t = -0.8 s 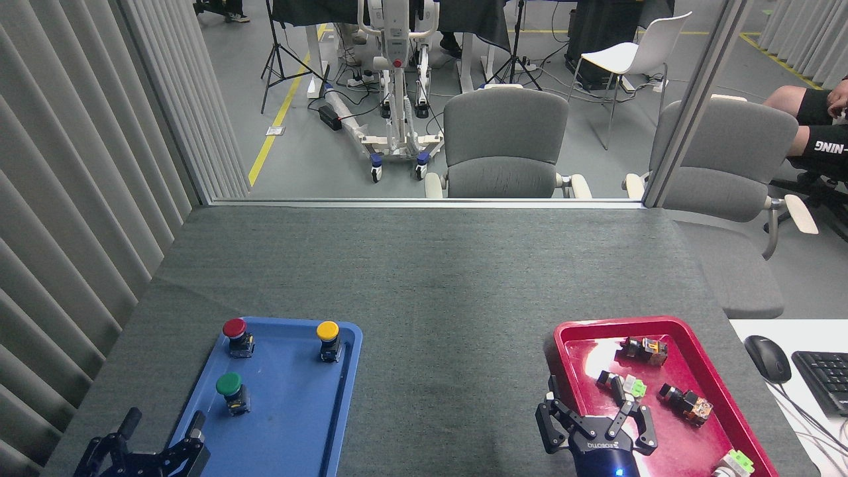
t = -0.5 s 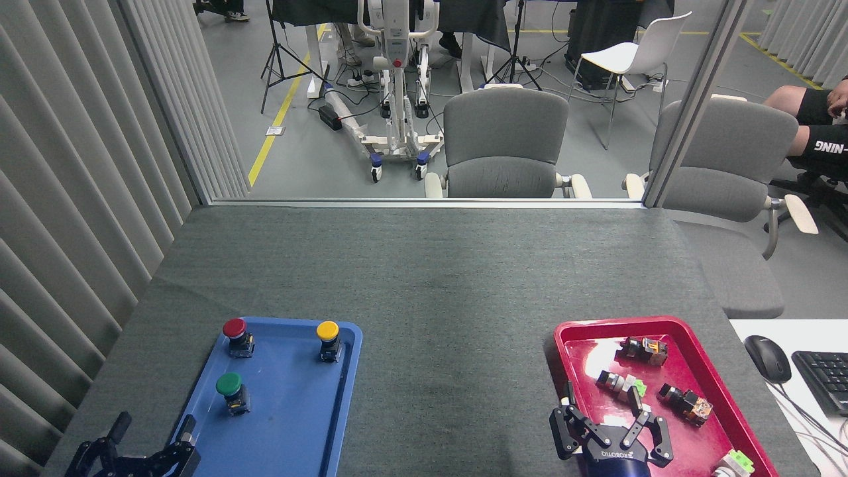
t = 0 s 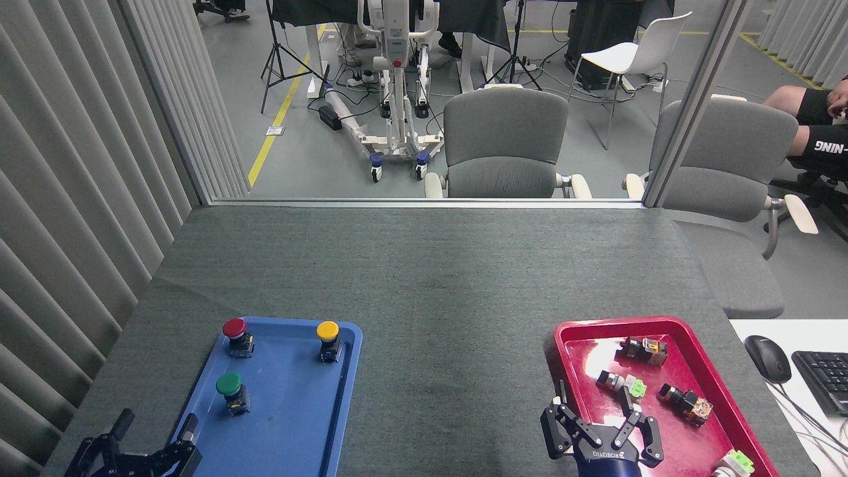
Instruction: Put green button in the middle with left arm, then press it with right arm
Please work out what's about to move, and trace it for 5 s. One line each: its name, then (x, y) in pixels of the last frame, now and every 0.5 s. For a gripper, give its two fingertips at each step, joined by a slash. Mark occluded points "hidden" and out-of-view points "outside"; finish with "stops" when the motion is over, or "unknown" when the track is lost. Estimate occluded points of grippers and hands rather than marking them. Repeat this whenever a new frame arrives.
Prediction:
green push button: (233, 394) (233, 394) (233, 394) (233, 394) (233, 394) (233, 394) (233, 394) (236, 393) (287, 389) (395, 388) (447, 399)
robot's left gripper: (132, 406)/(191, 410) (132, 394)/(191, 398) (134, 387)/(192, 392) (137, 384)/(195, 389) (186, 396)/(236, 409) (209, 394)/(256, 406) (226, 387)/(270, 396) (240, 391)/(249, 392) (274, 377)/(275, 378) (412, 383)/(412, 383) (450, 396)/(460, 406)
robot's right gripper: (620, 386)/(561, 381) (635, 384)/(574, 378) (610, 375)/(551, 372) (604, 371)/(546, 368) (605, 374)/(546, 372) (597, 374)/(538, 374) (599, 381)/(541, 380) (603, 384)/(544, 384) (609, 386)/(551, 384) (619, 385)/(561, 385) (622, 384)/(563, 382)

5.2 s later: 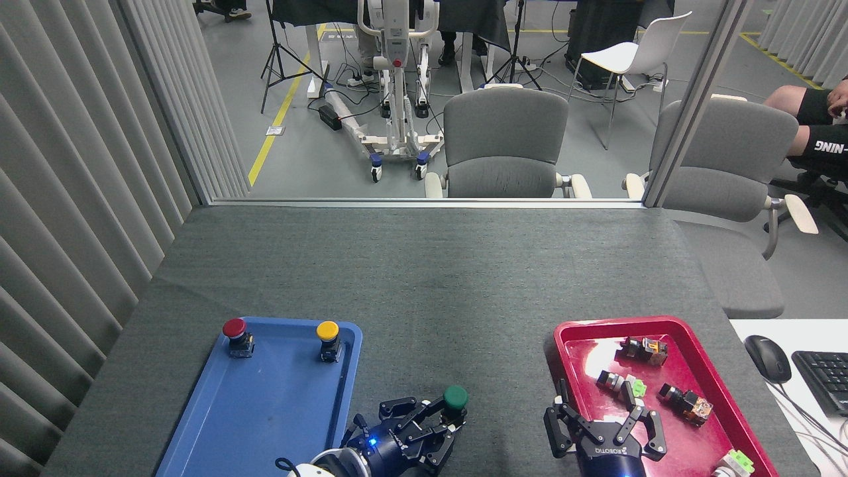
robot's left gripper: (434, 391)/(469, 425) (423, 378)/(459, 409) (285, 369)/(330, 389) (224, 388)/(277, 398) (214, 400)/(267, 408) (209, 385)/(262, 392) (208, 378)/(261, 383) stops
robot's right gripper: (622, 383)/(563, 381) (614, 383)/(556, 382) (543, 374)/(523, 375) (470, 378)/(468, 378) (453, 388)/(451, 389) (487, 392)/(434, 404) (509, 368)/(455, 373) (606, 382)/(550, 375) (634, 390)/(575, 387) (622, 386)/(565, 386) (614, 384)/(557, 384)

